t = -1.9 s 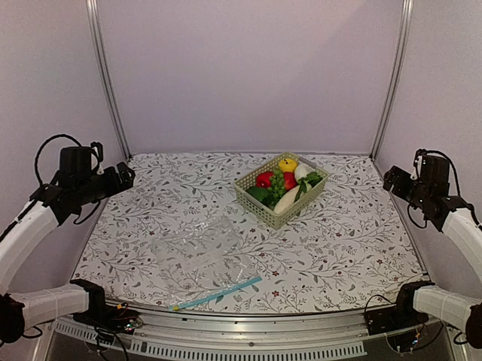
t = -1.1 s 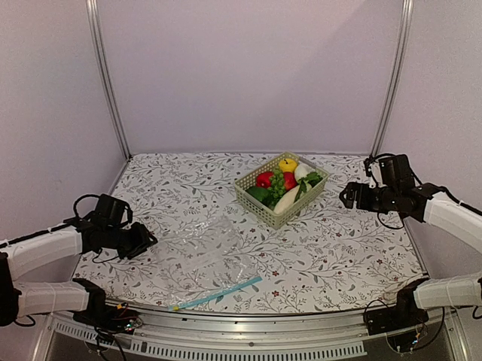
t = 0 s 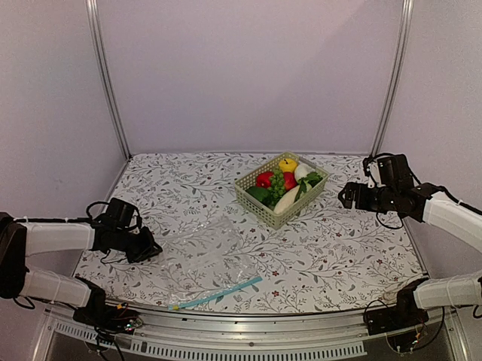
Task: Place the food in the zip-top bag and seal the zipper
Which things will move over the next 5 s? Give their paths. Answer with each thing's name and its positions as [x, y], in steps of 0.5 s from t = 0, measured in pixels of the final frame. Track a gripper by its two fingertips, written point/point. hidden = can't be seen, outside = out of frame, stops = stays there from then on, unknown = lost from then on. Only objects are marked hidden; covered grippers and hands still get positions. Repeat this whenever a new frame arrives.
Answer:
clear zip-top bag with blue zipper: [204, 261] [211, 256] [219, 236] [227, 224] [226, 227] [226, 229] [229, 228] [236, 224] [259, 215] [269, 214] [270, 217]
robot's left gripper: [159, 252]/[161, 250] [169, 231]/[169, 231] [182, 201]/[182, 201] [191, 188]/[191, 188] [192, 187]/[192, 187] [194, 194]/[194, 194] [194, 192]/[194, 192] [191, 199]/[197, 194] [190, 240]/[201, 235] [206, 231]/[215, 229] [217, 236]/[223, 235]
robot's right gripper: [339, 195]/[364, 199] [337, 194]/[361, 198] [314, 191]/[333, 195] [276, 208]/[290, 208] [281, 192]/[294, 192] [278, 205]/[292, 205] [272, 220]/[282, 220] [275, 213]/[275, 213] [301, 200]/[301, 200] [309, 205]/[309, 205] [306, 205]/[306, 205]

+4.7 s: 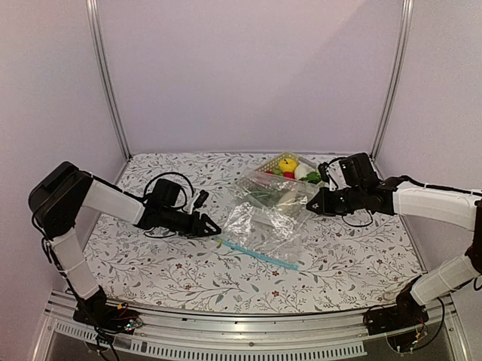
clear zip-top bag with blue zipper: [269, 216] [269, 217] [269, 216] [268, 204] [258, 197] [246, 193] [237, 198] [236, 198] [239, 196] [246, 194] [246, 195]
robot's left gripper: [213, 233]/[220, 231] [218, 236]/[222, 235] [223, 233]/[223, 233] [219, 220]/[219, 220] [214, 203]/[214, 203] [207, 193]/[207, 193] [203, 182]/[203, 182] [202, 184]/[202, 184] [187, 182]/[197, 173] [179, 172]/[187, 182] [193, 144]/[199, 161]
robot's right gripper: [307, 206]/[307, 206] [306, 205]/[306, 205] [306, 205]/[306, 205] [303, 199]/[320, 201] [300, 190]/[323, 182] [241, 213]/[261, 196] [209, 214]/[229, 196] [216, 205]/[229, 193] [223, 199]/[223, 199] [241, 186]/[241, 186] [257, 180]/[257, 180]

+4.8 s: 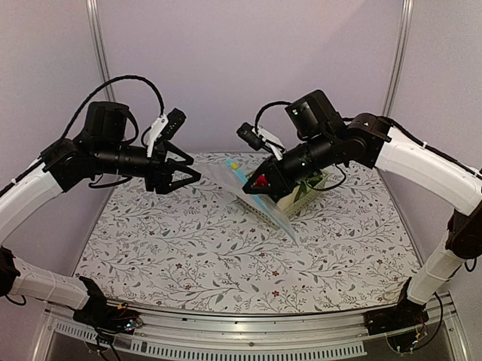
clear zip-top bag with blue zipper: [250, 197] [241, 193] [235, 230] [230, 236] [229, 238] [227, 242] [226, 247] [226, 245] stops
robot's left gripper: [192, 162]/[200, 177] [192, 134]/[197, 153] [210, 153]/[212, 169] [228, 182]/[229, 191] [231, 187]/[231, 189] [230, 192]/[230, 192] [229, 199]/[229, 199] [228, 196]/[228, 196] stops
robot's right gripper: [246, 190]/[246, 190] [273, 165]/[273, 165] [254, 203]/[254, 203] [250, 207]/[250, 207] [250, 208]/[250, 208] [247, 209]/[253, 203] [245, 190]/[259, 179] [234, 189]/[241, 184] [234, 194]/[237, 191] stops

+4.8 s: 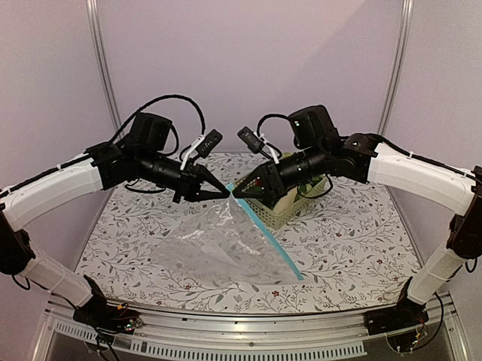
clear zip-top bag with blue zipper: [225, 243] [225, 242] [225, 241] [224, 239] [221, 236] [217, 231] [213, 227] [209, 223] [206, 219] [202, 216] [198, 212]
robot's left gripper: [228, 194]/[228, 194] [227, 193]/[227, 193] [227, 192]/[227, 192] [224, 189]/[224, 189] [220, 183]/[220, 183] [214, 175]/[214, 175] [208, 172]/[208, 172] [201, 167]/[201, 167] [196, 163]/[196, 163] [191, 162]/[191, 162] [184, 157]/[184, 157]
robot's right gripper: [235, 194]/[236, 194] [236, 193]/[236, 193] [235, 193]/[236, 193] [235, 193]/[236, 193] [237, 195]/[237, 194] [238, 197]/[238, 196] [238, 199]/[239, 198] [239, 202]/[240, 202] [239, 204]/[240, 204] stops

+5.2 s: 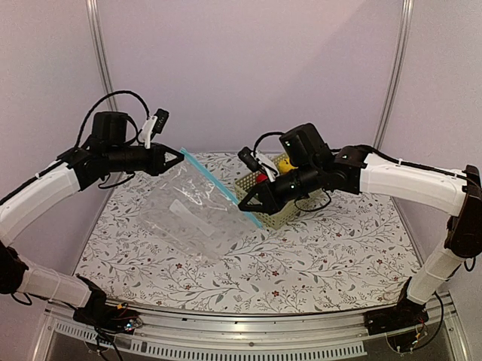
clear zip-top bag with blue zipper: [197, 211] [192, 208] [190, 207] [188, 203] [202, 212] [207, 219] [207, 219] [207, 219] [204, 216] [223, 195] [227, 208]
robot's left gripper: [181, 157]/[181, 157] [174, 154]/[174, 154] [171, 154]/[171, 154] [170, 152]/[170, 152] [201, 168]/[201, 168] [206, 176]/[206, 176] [206, 176]/[206, 176] [206, 177]/[206, 177] [203, 171]/[205, 175] [162, 138]/[181, 151] [199, 161]/[212, 162]
robot's right gripper: [241, 208]/[241, 208] [241, 212]/[242, 211] [242, 213]/[243, 212] [243, 215]/[243, 214] [253, 207]/[269, 194] [246, 212]/[258, 203] [241, 215]/[249, 209] [239, 215]/[243, 212] [225, 215]/[225, 215] [234, 186]/[234, 186] [245, 194]/[245, 194]

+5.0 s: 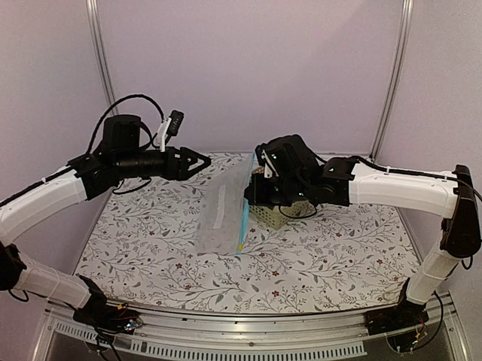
clear zip-top bag with blue zipper: [227, 208] [226, 209] [226, 209] [225, 207] [225, 205] [225, 205] [226, 204] [224, 210] [217, 208] [200, 199] [200, 199]
robot's left gripper: [197, 160]/[210, 162] [226, 181]/[236, 181] [236, 196]/[246, 198] [230, 199]/[239, 201] [233, 197]/[238, 198] [236, 194]/[238, 195] [236, 191]/[236, 191] [224, 189]/[224, 189] [216, 183]/[216, 183] [200, 183]/[200, 183] [198, 186]/[198, 186]
robot's right gripper: [245, 194]/[245, 194] [246, 194]/[246, 194] [246, 193]/[246, 193] [246, 193]/[246, 193] [246, 193]/[246, 193] [246, 194]/[246, 194] [248, 194]/[248, 194] [260, 206]/[260, 206] [252, 209]/[262, 210] [272, 176]/[298, 179] [300, 171]/[325, 173]

